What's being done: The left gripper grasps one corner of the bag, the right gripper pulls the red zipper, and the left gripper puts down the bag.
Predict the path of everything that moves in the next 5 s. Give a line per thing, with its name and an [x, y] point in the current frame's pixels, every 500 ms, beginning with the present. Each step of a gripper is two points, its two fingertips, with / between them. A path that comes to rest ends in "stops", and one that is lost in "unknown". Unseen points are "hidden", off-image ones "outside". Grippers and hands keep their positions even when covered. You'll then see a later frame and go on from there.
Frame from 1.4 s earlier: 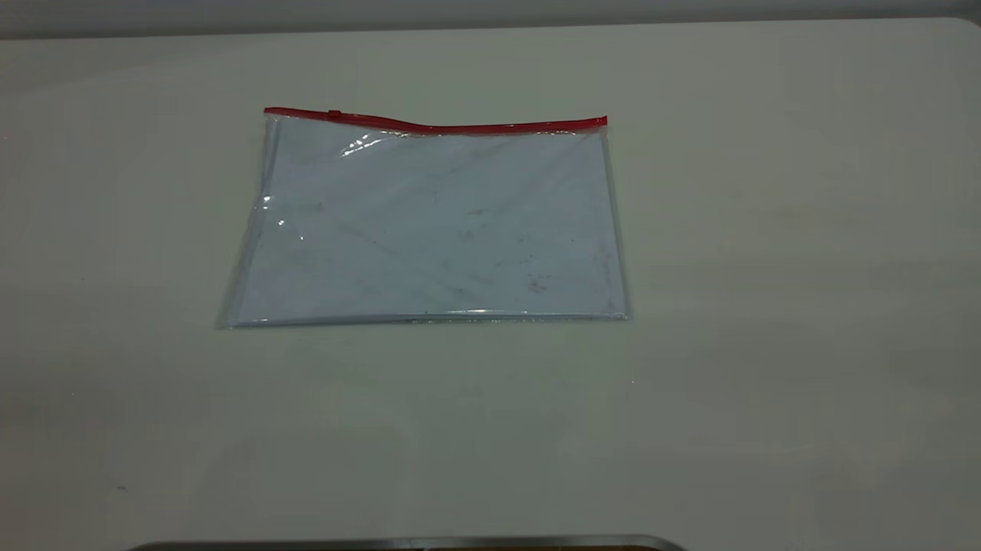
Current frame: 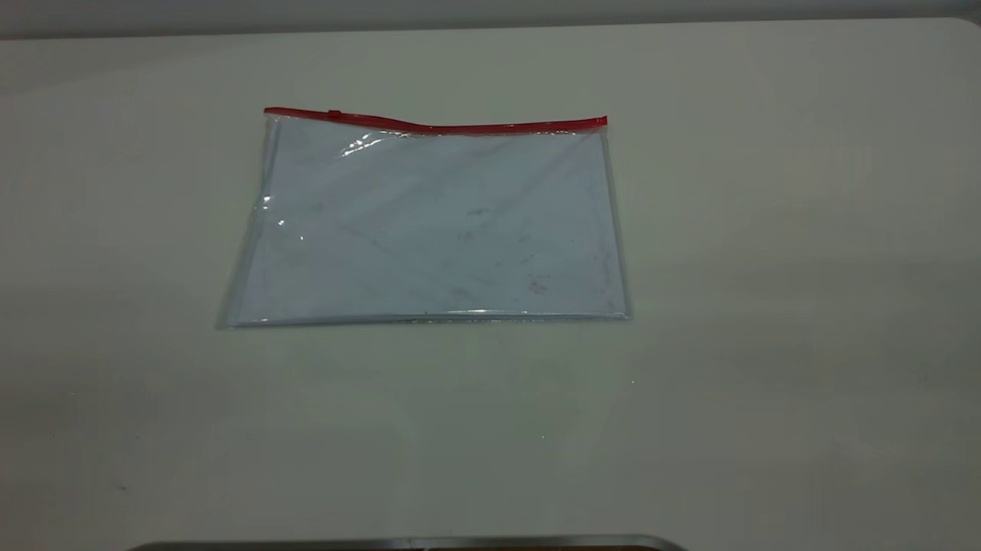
clear plastic bag with red zipper: [434, 222] [434, 222] [434, 222] [434, 222] [434, 222] [434, 222] [432, 219] [425, 207] [431, 204] [452, 213] [468, 219]
robot's left gripper: outside outside outside outside/[1, 1] [114, 59]/[172, 55] [235, 122]/[275, 118] [289, 147]/[322, 137] [319, 142]/[323, 141] [346, 85]/[347, 87] [390, 95]/[389, 98] [393, 93]/[392, 97]
robot's right gripper: outside outside outside outside [604, 24]/[662, 22] [598, 33]/[657, 30] [597, 32]/[655, 30] [597, 30]/[655, 28] outside [424, 53]/[456, 30] [401, 47]/[438, 27]

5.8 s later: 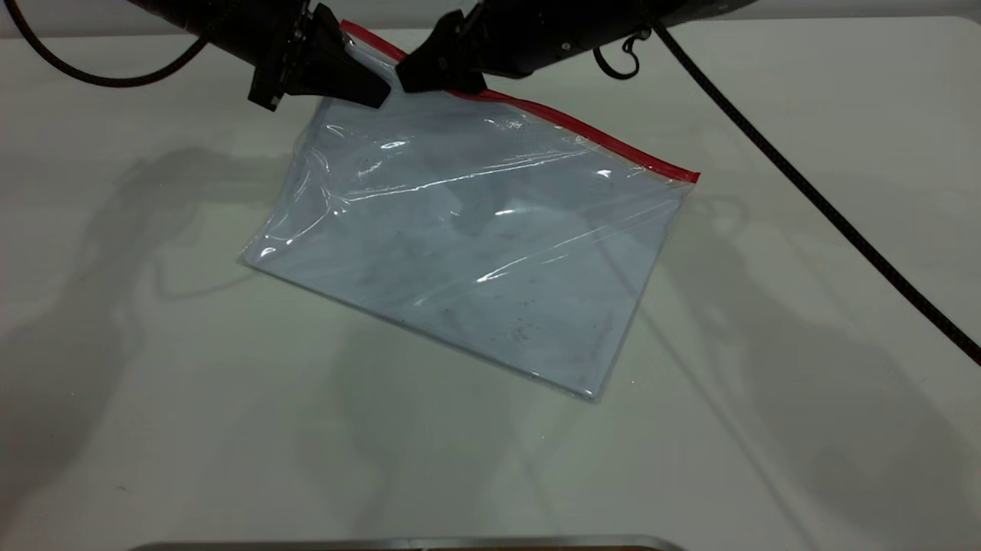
clear plastic bag with red zipper: [468, 219] [466, 219] [463, 220] [439, 200] [415, 180] [392, 160] [393, 149] [395, 138] [414, 154] [447, 190] [481, 227]
robot's left gripper: [394, 92]/[393, 95] [393, 91]/[392, 94] [393, 89]/[392, 93] [388, 65]/[388, 68] [361, 0]/[361, 3] outside outside outside [428, 35]/[430, 36] [381, 2]/outside outside
robot's right gripper: [398, 79]/[430, 65] [406, 78]/[420, 72] [409, 70]/[414, 69] [408, 60]/[411, 59] [420, 33]/[423, 32] [476, 83]/[479, 82] [582, 149]/[584, 148] [602, 156]/[607, 154] outside outside outside

